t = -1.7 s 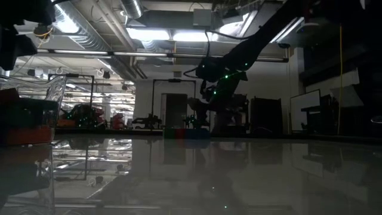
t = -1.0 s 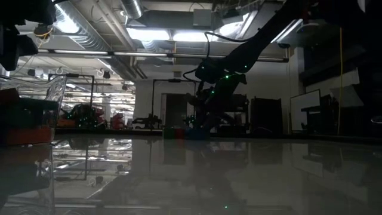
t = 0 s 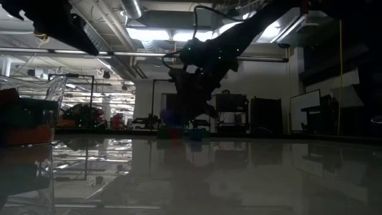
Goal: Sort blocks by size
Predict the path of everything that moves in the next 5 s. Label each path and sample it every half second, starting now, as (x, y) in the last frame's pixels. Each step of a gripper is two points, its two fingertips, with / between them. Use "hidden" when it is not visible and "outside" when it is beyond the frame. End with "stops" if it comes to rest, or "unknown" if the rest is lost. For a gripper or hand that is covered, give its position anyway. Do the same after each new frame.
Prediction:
dark blue block: (174, 118) (179, 128) (183, 134) (181, 115) (223, 54) (332, 20) hidden hidden hidden hidden hidden
dark blue block: (168, 116) (171, 128) (172, 136) (170, 136) stops
robot's left gripper: (98, 52)/(93, 50) (98, 71)/(93, 72) (98, 71)/(93, 73) (102, 67)/(97, 68) (116, 55)/(113, 52) (130, 58)/(131, 55) (174, 71)/(176, 70) (181, 99)/(187, 98) (168, 117)/(175, 117) (167, 126)/(174, 126) (163, 141)/(170, 142)
robot's right gripper: (172, 119)/(176, 123) (178, 128)/(185, 131) (183, 133)/(191, 136) (178, 121)/(181, 125) (212, 51)/(214, 60) (361, 7)/(344, 23) outside outside outside outside outside

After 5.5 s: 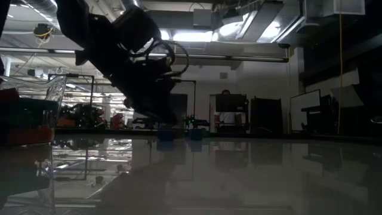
dark blue block: (165, 136) (165, 136) (164, 136) (184, 84) (203, 33) (209, 8) (210, 2) (226, 4) hidden hidden hidden
robot's left gripper: (169, 123)/(176, 124) (165, 128)/(172, 129) (163, 137)/(170, 138) (175, 135)/(179, 134) (218, 34)/(214, 18) (213, 5)/outside outside (220, 13)/outside (222, 49)/(219, 32) (210, 87)/(214, 78) (176, 119)/(185, 118)
robot's right gripper: outside outside outside outside outside outside outside outside/(239, 3) outside outside outside

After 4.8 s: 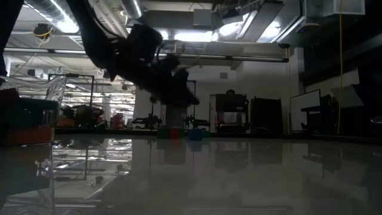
green block: (163, 133) (162, 133) (160, 133) (159, 133) (158, 133) (161, 133) (170, 102) (180, 50) (189, 14) (192, 5) (195, 5)
robot's left gripper: (192, 102)/(199, 100) (169, 124)/(177, 125) (166, 128)/(172, 131) (169, 125)/(175, 127) (155, 130)/(164, 132) (155, 132)/(159, 134) (179, 116)/(182, 112) (199, 42)/(194, 27) (193, 22)/(185, 3) outside outside
robot's right gripper: outside outside outside outside outside outside outside (244, 33)/(236, 29) (191, 12)/(184, 21) outside/(175, 4) outside/(176, 1)

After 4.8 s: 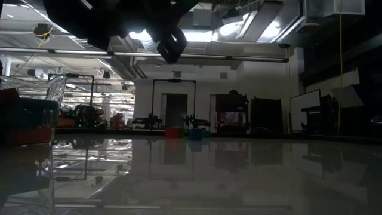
green block: (190, 1) (202, 11) (330, 9) hidden hidden hidden hidden hidden hidden hidden hidden
robot's left gripper: outside outside (198, 27)/outside (198, 28)/outside (196, 33)/(184, 6) outside (96, 13)/outside (97, 35)/(86, 20) stops
robot's right gripper: outside/(175, 3) outside/(183, 6) (357, 10)/(337, 22) outside outside outside (217, 32)/(219, 42) (204, 75)/(213, 80) (192, 111)/(206, 113) (185, 123)/(200, 126) (187, 129)/(202, 130)

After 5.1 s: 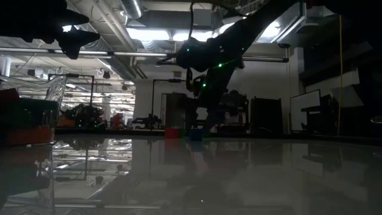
small blue block: (196, 134) (196, 132) (204, 105) hidden hidden hidden hidden hidden hidden hidden hidden
robot's right gripper: (187, 132)/(202, 133) (190, 137)/(198, 138) (195, 116)/(203, 119) (242, 22)/(249, 37) outside outside outside (241, 45)/(252, 50) (203, 94)/(213, 96) (196, 123)/(206, 125) (198, 127)/(207, 128)

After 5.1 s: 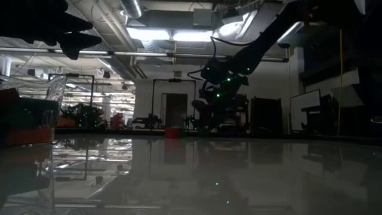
small dark green block: (204, 133) (204, 133) (205, 126) (209, 95) (252, 50) (307, 7) hidden hidden hidden hidden hidden
robot's right gripper: (198, 129)/(207, 130) (200, 133)/(209, 134) (202, 133)/(205, 133) (199, 99)/(202, 104) (253, 44)/(257, 52) outside outside (234, 37)/(244, 45) (165, 86)/(174, 90) (167, 119)/(176, 120) (164, 117)/(173, 119)

